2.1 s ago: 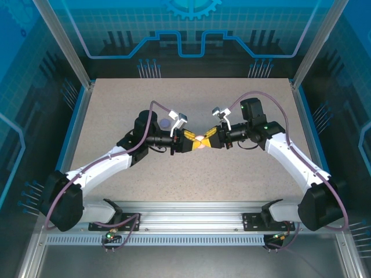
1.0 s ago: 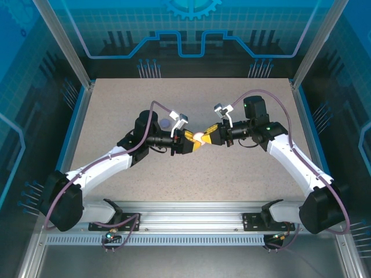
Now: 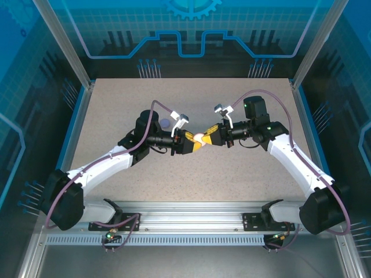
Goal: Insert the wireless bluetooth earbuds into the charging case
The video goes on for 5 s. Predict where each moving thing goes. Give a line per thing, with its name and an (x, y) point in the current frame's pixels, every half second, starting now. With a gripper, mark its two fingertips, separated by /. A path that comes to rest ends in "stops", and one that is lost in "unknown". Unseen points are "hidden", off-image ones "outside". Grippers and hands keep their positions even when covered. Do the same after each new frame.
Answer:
robot's right gripper: (204, 138)/(204, 137) (204, 138)/(204, 137) (204, 138)/(204, 137) (201, 145)/(202, 139) (200, 145)/(202, 139) (200, 143)/(203, 137) (200, 143)/(203, 137) (199, 147)/(201, 141) (198, 147)/(199, 144) (203, 141)/(203, 138) (204, 137)/(204, 135)

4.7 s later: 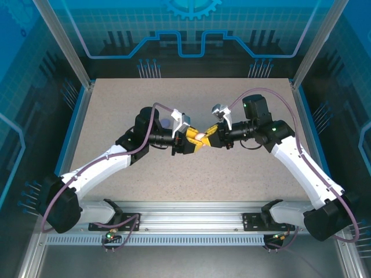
pink earbud charging case: (201, 140) (201, 138) (200, 139) (200, 141) (200, 143) (200, 144) (198, 145) (193, 146) (191, 145) stops
robot's left gripper: (202, 138)/(202, 145) (203, 140)/(203, 146) (203, 141)/(203, 146) (203, 143)/(203, 147) (202, 146)/(202, 150) (202, 147)/(202, 151) (200, 149)/(201, 153) (194, 149)/(194, 153) (191, 147)/(192, 151) stops
robot's right gripper: (203, 139)/(204, 137) (203, 137)/(204, 135) (203, 139)/(203, 137) (202, 141)/(202, 139) (202, 143)/(205, 136) (205, 139)/(209, 132) (210, 129)/(217, 124) (206, 130)/(213, 128) (194, 133)/(201, 131) (192, 139)/(199, 136) (191, 140)/(199, 137)

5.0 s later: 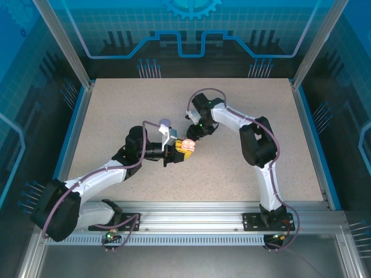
pink wireless earbud: (198, 138) hidden hidden hidden hidden hidden hidden (213, 141) (215, 141) stops
robot's right gripper: (191, 140)/(199, 137) (192, 144)/(200, 140) (193, 145)/(200, 141) (191, 146)/(198, 143) (192, 143)/(199, 139) (193, 144)/(198, 141) (195, 143)/(198, 141) (206, 140)/(209, 139) (211, 140)/(216, 139) stops

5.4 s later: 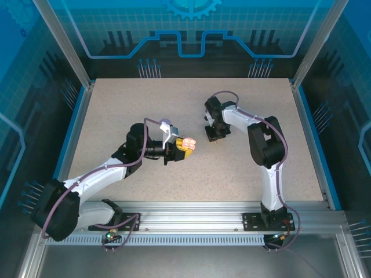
pink earbud charging case: (189, 143) (188, 141) (188, 139) (188, 138) (188, 136) (192, 129) (194, 127) (194, 126) stops
pink wireless earbud: (216, 140) hidden hidden hidden hidden (198, 124) stops
robot's left gripper: (191, 147)/(191, 150) (190, 144)/(191, 147) (189, 142)/(191, 145) (189, 140)/(191, 143) (190, 139)/(192, 142) (195, 131)/(197, 134) (196, 130)/(198, 133) (197, 129)/(199, 132) stops
robot's right gripper: (213, 140)/(216, 139) (217, 137)/(221, 136) (216, 130)/(219, 130) (213, 124)/(216, 124) (206, 121)/(209, 121) (198, 124)/(200, 123) (198, 121)/(201, 120) stops

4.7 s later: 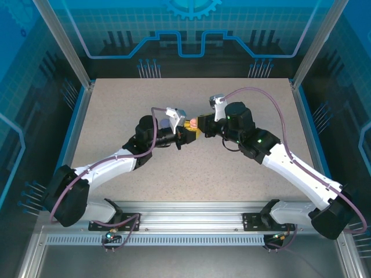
pink earbud charging case: (195, 123) (195, 124) (195, 124) (195, 125) (195, 125) (195, 124) (182, 126) (176, 131) (175, 133) stops
pink wireless earbud: (196, 122) (195, 123) (195, 123) (195, 123) hidden (195, 123) (183, 125) (176, 130) (175, 132) stops
robot's left gripper: (199, 127)/(201, 130) (198, 127)/(200, 130) (198, 127)/(200, 130) (198, 127)/(200, 131) (198, 127)/(200, 131) (197, 127)/(199, 130) (184, 129)/(186, 132) (178, 134)/(180, 138) (177, 137)/(179, 140) stops
robot's right gripper: (198, 118)/(201, 118) (197, 119)/(201, 118) (198, 119)/(200, 119) (197, 122)/(200, 121) (196, 123)/(201, 121) (198, 124)/(207, 122) (212, 121)/(222, 120) (192, 126)/(201, 125) (180, 133)/(186, 131) (180, 137)/(186, 134) (180, 139)/(186, 136)

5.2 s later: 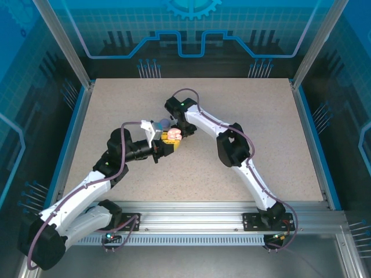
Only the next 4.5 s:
pink wireless earbud: (183, 136) hidden hidden (214, 145) (215, 149) stops
robot's right gripper: (180, 139)/(186, 137) (181, 139)/(184, 137) (199, 138)/(202, 137) (212, 146)/(216, 145) (212, 148)/(219, 146) stops

